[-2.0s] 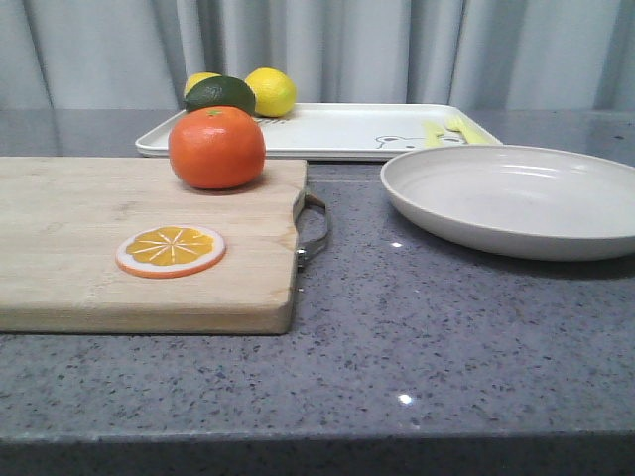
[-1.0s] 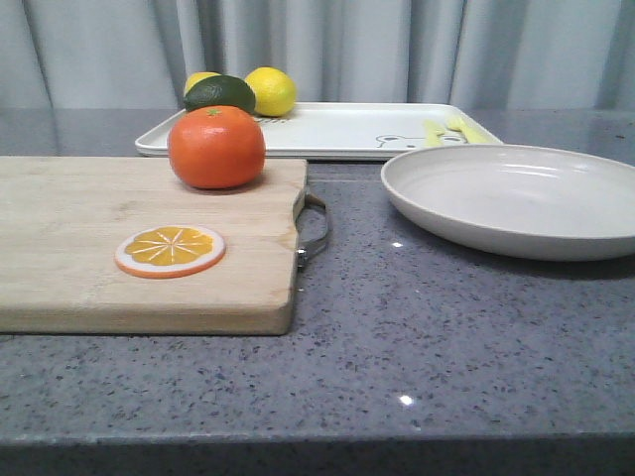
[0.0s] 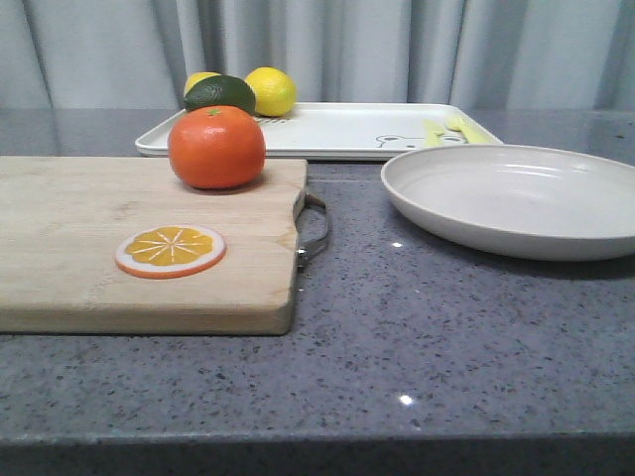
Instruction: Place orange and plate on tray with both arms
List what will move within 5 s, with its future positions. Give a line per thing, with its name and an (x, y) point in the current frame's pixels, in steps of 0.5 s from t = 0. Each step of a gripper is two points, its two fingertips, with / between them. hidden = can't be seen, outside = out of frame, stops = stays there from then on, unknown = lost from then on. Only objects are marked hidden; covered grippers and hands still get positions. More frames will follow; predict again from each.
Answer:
whole orange: (216, 148) (216, 148) (216, 148) (216, 148) (216, 148) (216, 148) (215, 147) (214, 147) (284, 121) (372, 89) (471, 77)
robot's left gripper: outside outside outside outside (150, 33)/(223, 12) (203, 113)/(272, 100) (200, 158)/(269, 147) (205, 163)/(263, 154) (222, 116)/(279, 102) (300, 59)/(361, 35) (447, 97)/(522, 71)

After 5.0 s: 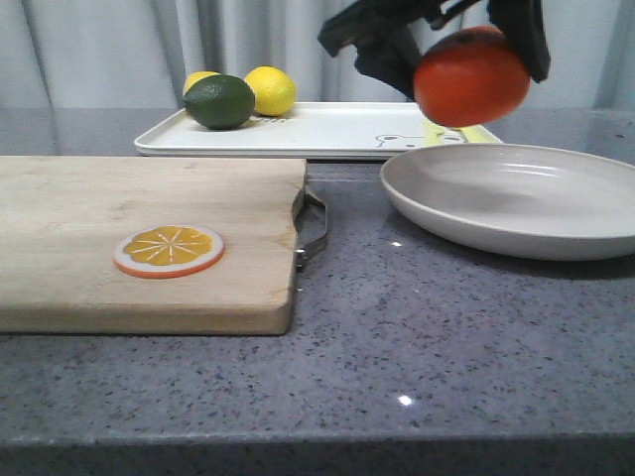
whole orange: (471, 77) (493, 153) (498, 167) stops
robot's left gripper: (447, 97)/(522, 71) (471, 170)/(545, 155) (468, 164)/(553, 148) (456, 128)/(538, 109) (449, 7)/outside outside outside outside outside stops

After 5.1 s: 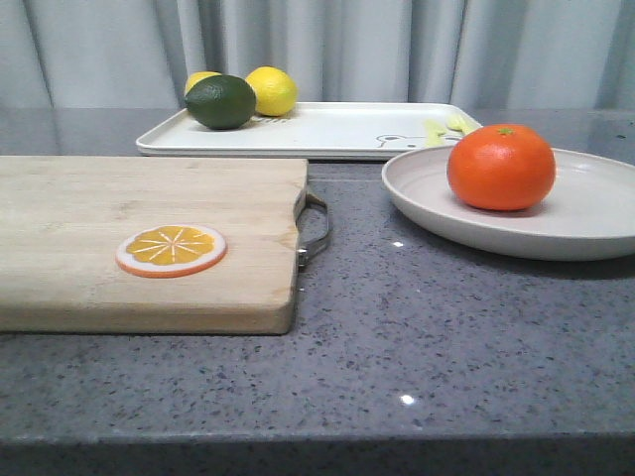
whole orange: (500, 168) (500, 168) (500, 168) (485, 157) (409, 106) (333, 56) (314, 90) (311, 100) (309, 104) stops
round white plate: (525, 201) (525, 201) (525, 202) (510, 191) (433, 135) (355, 78) (333, 108) (325, 117) (325, 120) stops
robot's right gripper: outside outside (628, 196)/outside (632, 190)/outside (580, 112)/(585, 113) (451, 62)/(454, 64) (409, 107)/(412, 108) (402, 118)/(405, 119) (396, 115)/(416, 124) (466, 33)/(466, 33) outside

